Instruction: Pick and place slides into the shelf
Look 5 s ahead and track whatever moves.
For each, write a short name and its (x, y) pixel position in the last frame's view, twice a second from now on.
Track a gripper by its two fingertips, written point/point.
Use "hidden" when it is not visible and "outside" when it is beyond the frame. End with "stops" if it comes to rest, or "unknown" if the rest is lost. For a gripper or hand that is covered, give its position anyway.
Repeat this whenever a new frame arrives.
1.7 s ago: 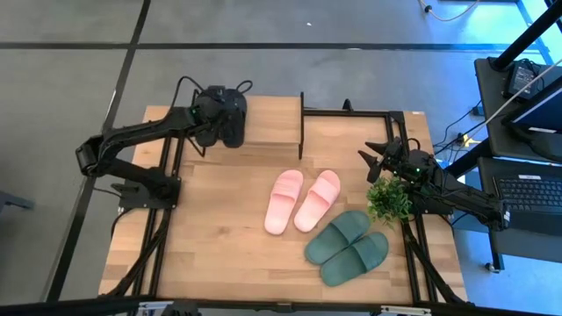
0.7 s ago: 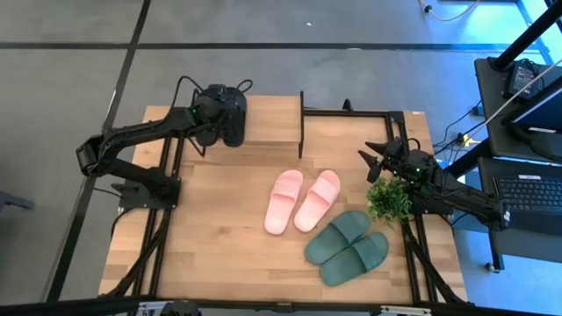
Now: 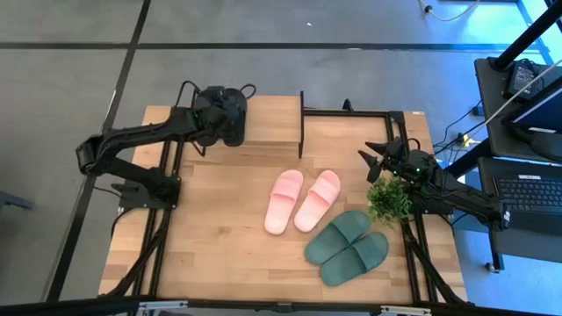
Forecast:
pink slide: (284, 202) (284, 202) (284, 202) (284, 202) (284, 202) (284, 201) (284, 201) (282, 179) (274, 132) (260, 118) (262, 118)
robot's left gripper: (228, 97)/(230, 107) (242, 105)/(248, 116) (263, 149)/(264, 162) (278, 181)/(277, 193) (283, 190)/(282, 200) (282, 180)/(282, 189) (284, 187)/(284, 187) (282, 172)/(283, 172) (263, 113)/(263, 113) (251, 106)/(251, 106) (254, 107)/(254, 107)

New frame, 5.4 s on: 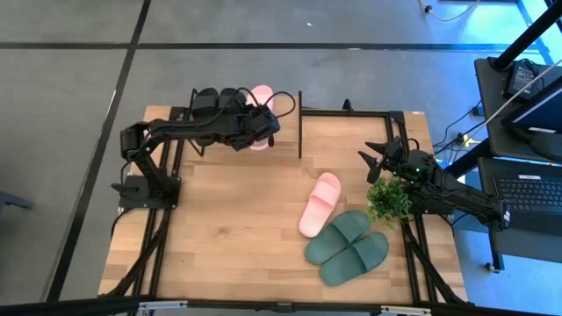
pink slide: (321, 204) (321, 204) (321, 204) (321, 204) (321, 204) (321, 204) (321, 204) (321, 204) (321, 204) (320, 202) (324, 187)
robot's left gripper: (252, 105)/(252, 105) (251, 104)/(251, 105) (251, 104)/(252, 106) (249, 102)/(254, 109) (256, 108)/(262, 117) (291, 143)/(295, 155) (313, 184)/(311, 195) (323, 193)/(321, 203) (322, 190)/(320, 199) (322, 187)/(320, 194) (323, 191)/(323, 192)

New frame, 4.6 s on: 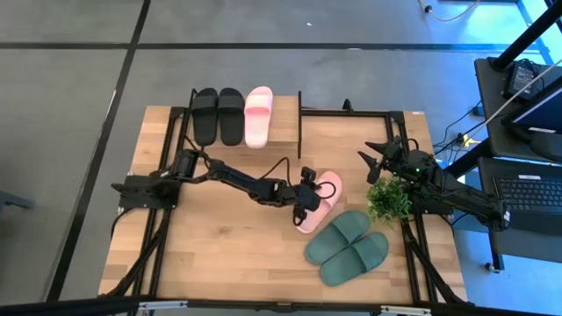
pink slide: (320, 202) (326, 184) (315, 155) (291, 126) (288, 119) (285, 115) stops
robot's left gripper: (322, 189)/(321, 194) (328, 189)/(328, 189) (309, 134)/(309, 134) (285, 112)/(285, 113) (281, 98)/(281, 99) (281, 101)/(281, 101) (280, 107)/(280, 107) (275, 108)/(275, 109) (277, 108)/(277, 109) (278, 106)/(279, 112) (275, 99)/(278, 109)

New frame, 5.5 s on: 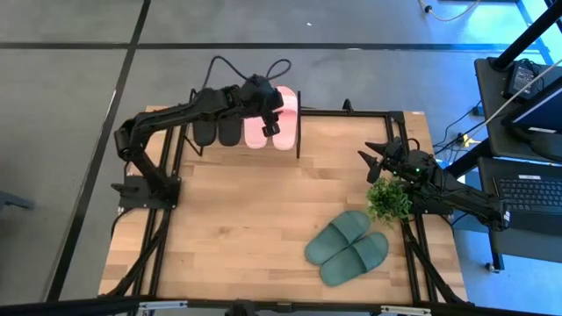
green slide: (338, 237) (338, 237) (338, 237) (338, 237) (338, 237) (338, 237) (338, 237) (338, 237) (339, 235) (332, 225) (321, 210)
robot's left gripper: (279, 100)/(282, 110) (283, 116)/(286, 125) (282, 121)/(285, 130) (283, 114)/(285, 124) (311, 161)/(307, 172) (333, 188)/(329, 199) (342, 222)/(338, 233) (338, 220)/(334, 229) (340, 218)/(336, 227) (340, 218)/(338, 221) (335, 203)/(335, 203)

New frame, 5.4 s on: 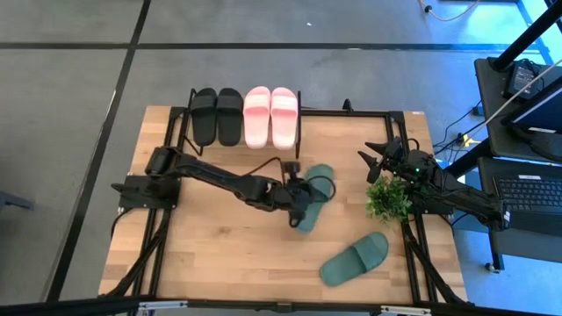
green slide: (313, 197) (274, 192) (247, 189) (230, 181) (223, 176) (223, 175) (225, 176) (225, 176) (223, 169) (220, 160) (219, 150)
robot's left gripper: (312, 184)/(312, 184) (269, 179)/(269, 179) (241, 178)/(241, 178) (220, 172)/(220, 172) (212, 167)/(213, 167) (214, 167)/(216, 171) (209, 172)/(216, 180) (234, 192)/(240, 201) (239, 207)/(245, 216) (225, 187)/(233, 195) (221, 168)/(229, 175)

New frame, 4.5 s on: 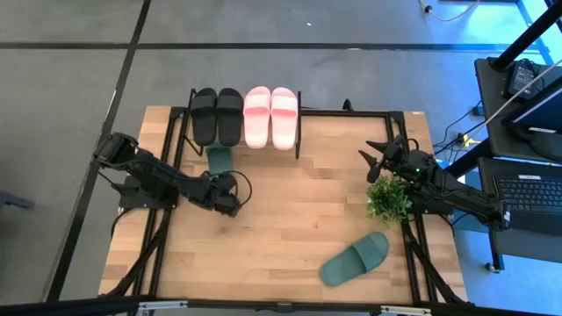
green slide: (220, 160) (219, 150) (219, 142) stops
green slide: (355, 259) (355, 259) (355, 259) (355, 259) (355, 259) (355, 259) (355, 259) (355, 259) (355, 257) (354, 251) (344, 227)
robot's left gripper: (225, 187)/(233, 195) (221, 168)/(229, 175) (220, 167)/(227, 174) (274, 178)/(277, 189) (326, 189)/(325, 202) (353, 229)/(347, 241) (350, 254)/(343, 265) (349, 243)/(347, 256) (359, 238)/(358, 251) (357, 240)/(357, 244) (353, 214)/(353, 214)

